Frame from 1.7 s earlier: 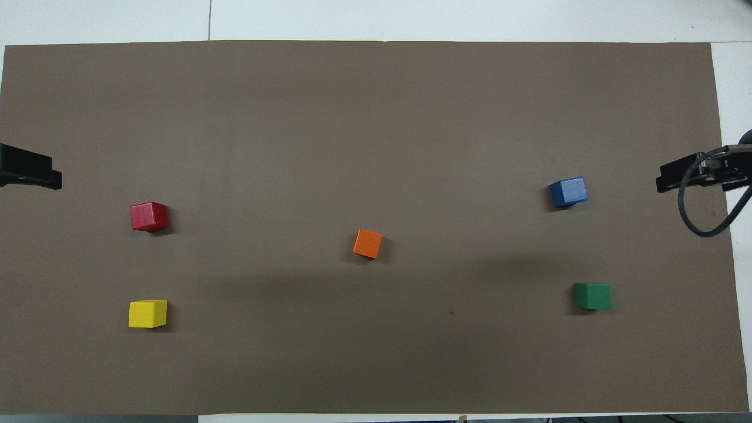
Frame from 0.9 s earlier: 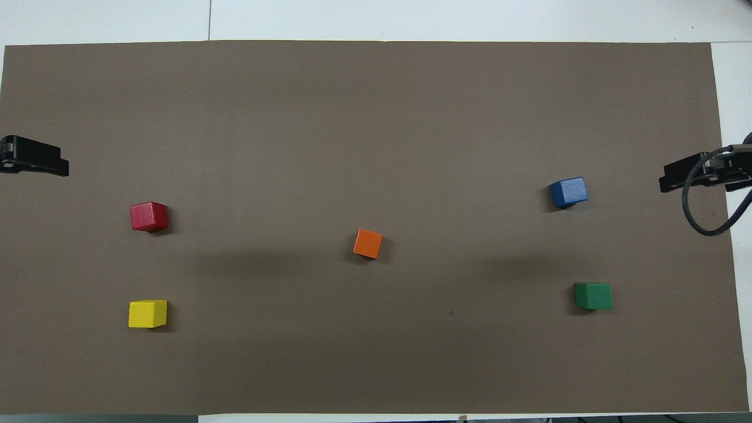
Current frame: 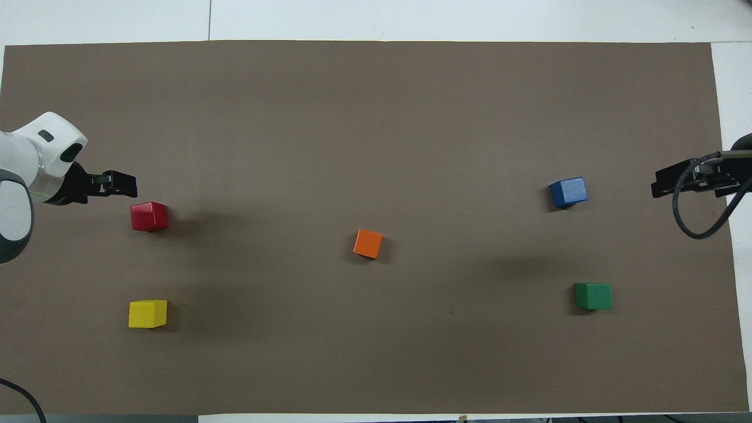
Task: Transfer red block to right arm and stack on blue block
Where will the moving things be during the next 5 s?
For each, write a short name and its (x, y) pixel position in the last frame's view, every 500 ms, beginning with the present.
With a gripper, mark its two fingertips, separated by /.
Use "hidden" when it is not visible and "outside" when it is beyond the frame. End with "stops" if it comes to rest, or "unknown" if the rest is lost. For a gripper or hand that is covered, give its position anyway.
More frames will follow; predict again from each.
red block: (149, 216) (149, 216) (148, 216) (147, 215) (150, 191) (214, 170) (268, 156) (316, 152) (349, 163) (380, 178) (396, 187)
robot's left gripper: (131, 189)/(84, 195) (153, 206)/(110, 213) (163, 211)/(128, 217) (152, 205)/(128, 213) (163, 178)/(139, 198) (220, 152)/(210, 188) (288, 130)/(293, 166) (326, 132)/(334, 168) (364, 151)/(370, 185) (397, 166)/(402, 198) (404, 172)/(408, 203)
robot's right gripper: (718, 189)/(659, 189) (669, 184)/(628, 181) (583, 174)/(569, 163) (545, 201)/(553, 194) (511, 184)/(533, 181) (490, 181)/(516, 176) (473, 191)/(498, 181) (466, 195)/(490, 184) (453, 198)/(473, 189) (431, 199)/(451, 190) (412, 198)/(429, 190)

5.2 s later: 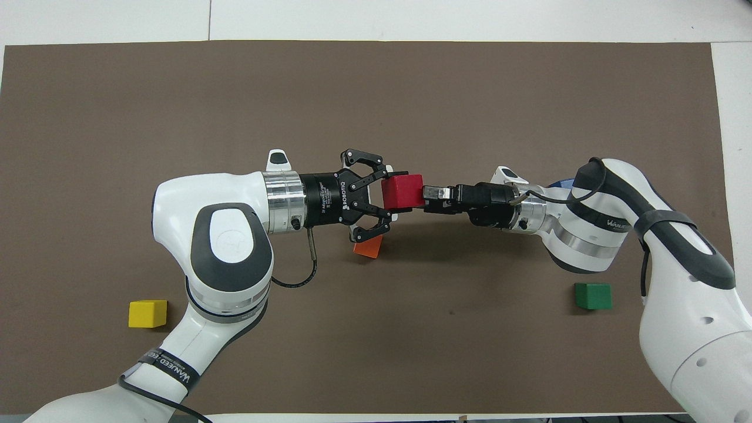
red block: (403, 192) (404, 192) (407, 192) (405, 190) (404, 188) (403, 187) (403, 186) (423, 159) (494, 145) (561, 165) (601, 168)
robot's left gripper: (405, 173)/(408, 204) (407, 174)/(410, 205) (408, 173)/(412, 204) (406, 172)/(410, 202) (405, 171)/(409, 202) (403, 164)/(409, 207) (369, 140)/(373, 195) (271, 152)/(250, 198) (157, 171)/(113, 194) (77, 192)/(18, 216) (70, 197)/(3, 218)
robot's right gripper: (407, 200)/(424, 193) (407, 198)/(423, 191) (398, 198)/(414, 190) (395, 193)/(406, 188) (395, 192)/(405, 187) (393, 192)/(402, 187) (395, 188)/(404, 183) (425, 156)/(429, 147) (499, 149)/(486, 137) (586, 169)/(562, 166) (625, 161)/(596, 166)

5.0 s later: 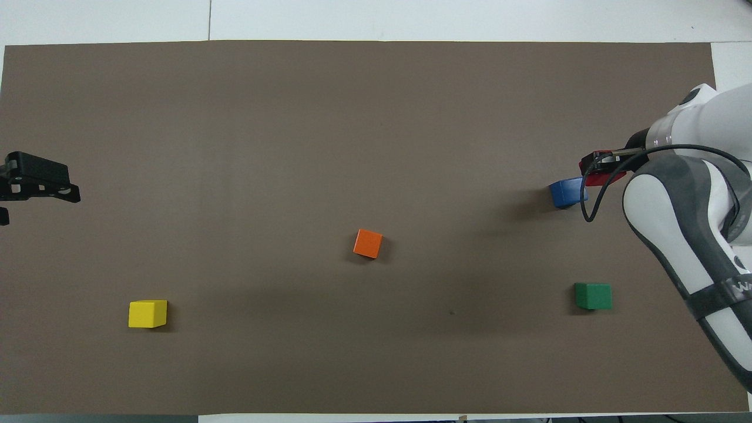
red block: (602, 168) (590, 165) (579, 177) (581, 183) (585, 184) (585, 187) stops
robot's left gripper: (70, 197)/(3, 218) (77, 196)/(10, 211) (81, 197)/(14, 210) (85, 195)/(18, 208) (99, 184)/(32, 194) (122, 196)/(61, 205) (111, 212)/(47, 222) (108, 231)/(44, 241) (111, 217)/(47, 227) (116, 191)/(54, 193) (118, 197)/(57, 198)
robot's right gripper: (626, 160)/(596, 165) (603, 162)/(575, 166) (585, 178)/(559, 182) (592, 180)/(565, 183) (600, 181)/(573, 184) (599, 185)/(572, 189) stops

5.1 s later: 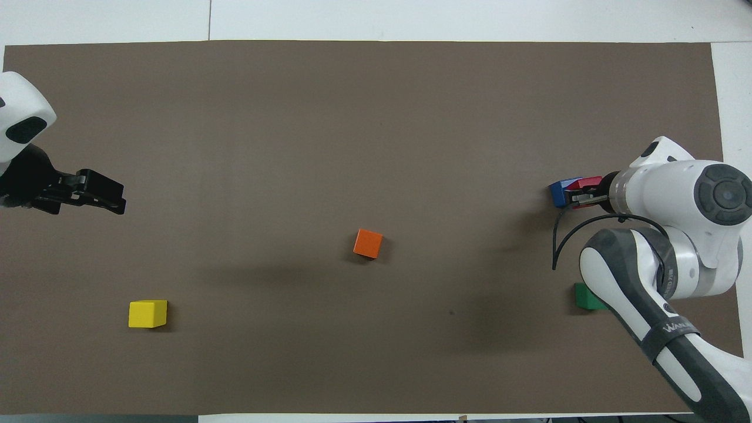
robot's left gripper: (118, 205)/(57, 206) (115, 229)/(53, 230) (116, 219)/(55, 220) (117, 201)/(55, 202) (117, 200)/(55, 200) (117, 199)/(55, 199) stops
robot's right gripper: (600, 188)/(573, 192) (599, 187)/(572, 192) (604, 175)/(577, 180) (600, 176)/(573, 181) (595, 177)/(568, 182) (594, 178)/(567, 183) (594, 178)/(567, 183) (604, 176)/(561, 185) (607, 178)/(563, 184) (638, 184)/(588, 188) (679, 211)/(623, 215)

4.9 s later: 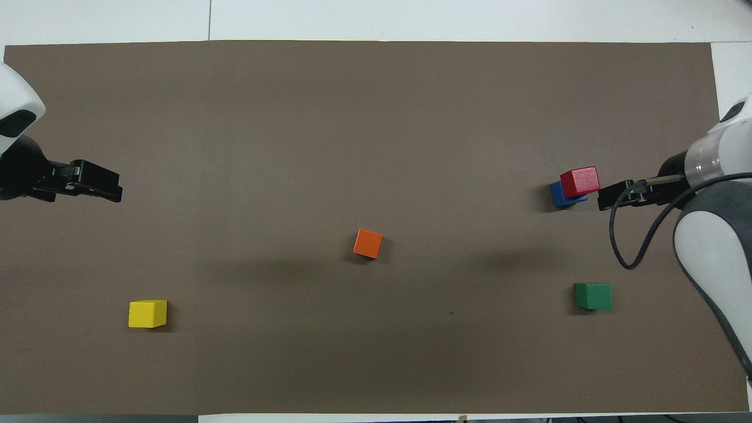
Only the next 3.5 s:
robot's right gripper: (668, 209)/(613, 213) (702, 203)/(644, 205) (710, 193)/(652, 194) (725, 198)/(664, 199) stops

